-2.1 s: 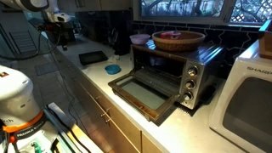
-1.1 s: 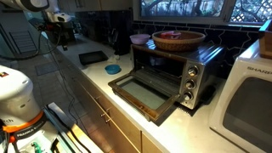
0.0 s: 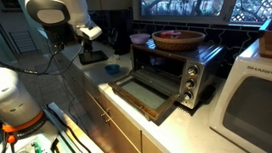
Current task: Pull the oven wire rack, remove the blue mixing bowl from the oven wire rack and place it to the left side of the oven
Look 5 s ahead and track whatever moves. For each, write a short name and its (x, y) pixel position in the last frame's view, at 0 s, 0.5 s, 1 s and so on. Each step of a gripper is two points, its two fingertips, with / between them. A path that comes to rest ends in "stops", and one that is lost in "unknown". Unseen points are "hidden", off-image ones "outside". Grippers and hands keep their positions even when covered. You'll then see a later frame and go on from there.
gripper: (92, 63)/(92, 51) (98, 64)/(99, 52) (102, 66)/(103, 54) (116, 72)/(120, 57) (127, 72)/(132, 56) (137, 75)/(142, 60) (137, 75)/(143, 60) (143, 74)/(149, 59) (151, 75)/(157, 61) (156, 76)/(160, 65) (160, 73)/(161, 70)

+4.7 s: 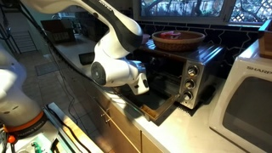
blue mixing bowl: (158, 60) (158, 60) (158, 60) (158, 60) (156, 60) (153, 61) (150, 62) (149, 63) stops
oven wire rack: (166, 71) (166, 71) (166, 71) (166, 71) (164, 73) (161, 74) (159, 76) (158, 77) stops
gripper: (158, 75)/(161, 67) (161, 72)/(161, 70) (161, 72)/(161, 71) (161, 72)/(161, 71) (159, 73)/(159, 72) (155, 75)/(156, 74) (153, 77)/(153, 76) (151, 78)/(151, 77) (150, 82)/(151, 78) (149, 93)/(151, 79) (143, 95)/(144, 76)

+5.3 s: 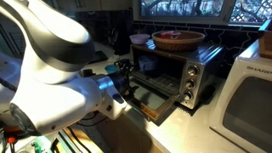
gripper: (137, 87)/(134, 67) (136, 66)/(130, 46) (139, 55)/(131, 39) (137, 58)/(129, 43) (133, 64)/(122, 55) (135, 67)/(122, 61) (139, 64)/(125, 60) (142, 67)/(129, 63) (143, 67)/(135, 65) (145, 66)/(136, 64) (143, 68)/(140, 67)

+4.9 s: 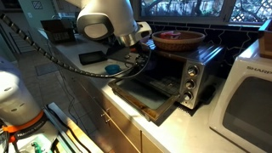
blue mixing bowl: (149, 63) (149, 63) (140, 61) (126, 55) (110, 44) (104, 32) (107, 32) (111, 37) (116, 42) (120, 47) (122, 50)
gripper: (143, 68)/(139, 67) (143, 67)/(140, 67) (137, 67)/(133, 66) (120, 63)/(116, 63) (106, 50)/(102, 50) (99, 39)/(95, 39) (100, 33)/(97, 32) (102, 35)/(99, 35) (109, 45)/(106, 44) (114, 49)/(112, 48) (119, 52)/(117, 52)

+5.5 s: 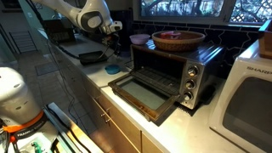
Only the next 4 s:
blue mixing bowl: (124, 53) (123, 53) (124, 54) (127, 58) (130, 62) (131, 64) stops
gripper: (119, 55)/(117, 54) (119, 55)/(117, 54) (119, 56)/(117, 55) (122, 60)/(121, 59) (125, 62)/(124, 61) (126, 64)/(125, 64) (128, 65)/(124, 64) (126, 64)/(119, 61) (112, 61)/(106, 57)

